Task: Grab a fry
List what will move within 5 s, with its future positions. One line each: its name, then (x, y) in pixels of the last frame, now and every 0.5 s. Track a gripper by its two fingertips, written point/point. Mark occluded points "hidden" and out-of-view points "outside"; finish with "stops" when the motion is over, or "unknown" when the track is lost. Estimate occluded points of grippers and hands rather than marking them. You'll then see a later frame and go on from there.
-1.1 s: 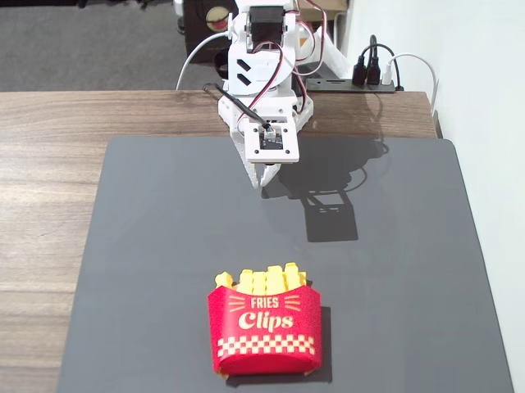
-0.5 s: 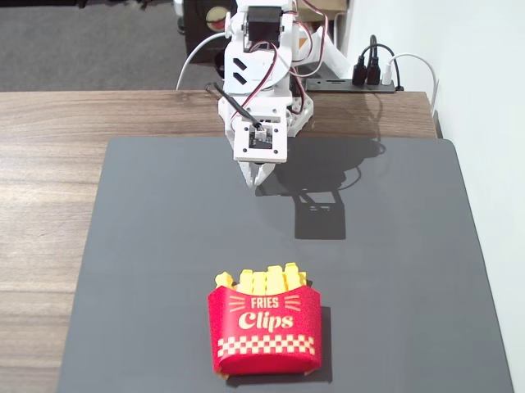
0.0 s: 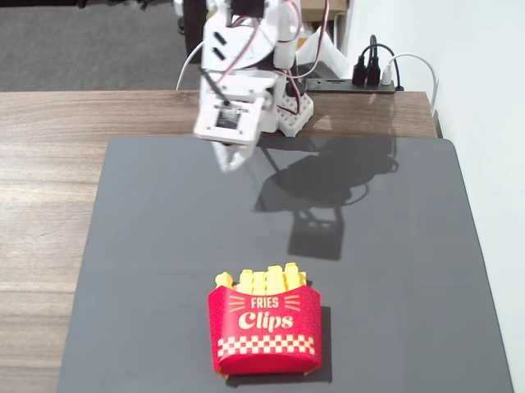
yellow fry clip: (233, 316) (233, 316) (233, 316) (233, 316) (233, 316) (233, 316) (232, 316) (231, 317) (233, 299) (235, 277) (238, 254)
gripper: (229, 172)/(229, 172) (194, 207)/(215, 210) (200, 257)/(222, 259) (214, 286)/(237, 287) (215, 297)/(237, 298) (205, 285)/(226, 287) (198, 287)/(214, 288) (203, 294)/(216, 295) (207, 293)/(214, 293) (217, 262)/(224, 263) (227, 221)/(233, 222)

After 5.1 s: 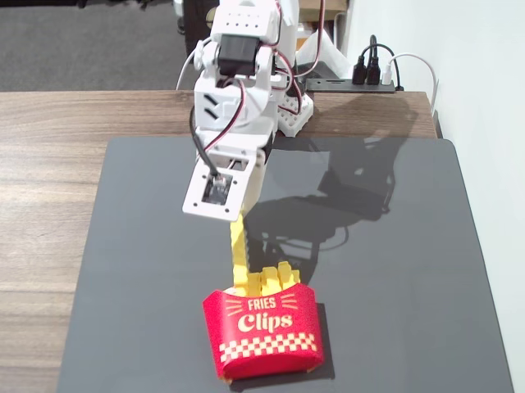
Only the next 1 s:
yellow fry clip: (239, 250) (227, 211) (173, 184)
gripper: (230, 213)/(237, 214) (227, 183)/(233, 184) (186, 158)/(192, 160)

